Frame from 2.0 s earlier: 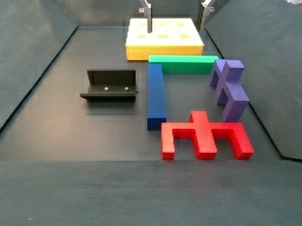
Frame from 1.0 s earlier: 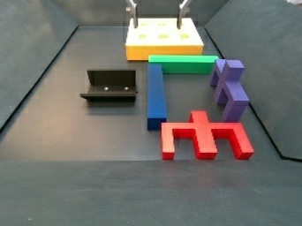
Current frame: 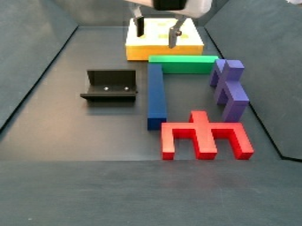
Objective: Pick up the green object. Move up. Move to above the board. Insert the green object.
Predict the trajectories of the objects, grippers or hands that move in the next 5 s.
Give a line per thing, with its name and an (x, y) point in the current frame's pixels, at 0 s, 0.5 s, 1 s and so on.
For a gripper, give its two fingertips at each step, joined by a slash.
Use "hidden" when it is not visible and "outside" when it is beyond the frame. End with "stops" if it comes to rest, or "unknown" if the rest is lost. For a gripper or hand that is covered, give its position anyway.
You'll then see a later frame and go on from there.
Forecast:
gripper: (140, 35)/(169, 45) (145, 33)/(165, 47) (151, 34)/(160, 49) (158, 35)/(162, 50) (174, 45)/(175, 60) (180, 50)/(180, 64) (181, 51)/(183, 67) (184, 53)/(187, 69) (185, 59)/(188, 74) (186, 63)/(188, 73) (186, 63)/(187, 70)

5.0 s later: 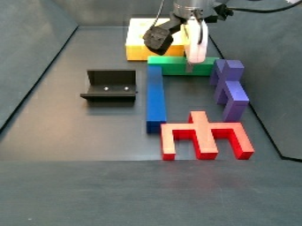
green bar: (183, 66) (181, 65) (185, 47) (190, 25) (193, 7) hidden hidden hidden hidden hidden hidden
gripper: (186, 63)/(187, 70) (185, 63)/(186, 70) (186, 62)/(188, 69) (187, 47)/(190, 54) outside outside outside outside outside outside outside

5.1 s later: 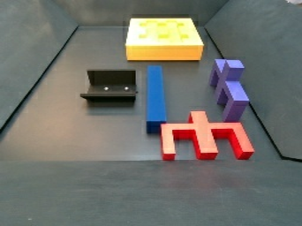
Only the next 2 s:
green bar: hidden hidden (173, 5) (175, 13) (173, 19)
gripper: outside outside outside (165, 9)/(177, 10) (167, 20)/(178, 21)

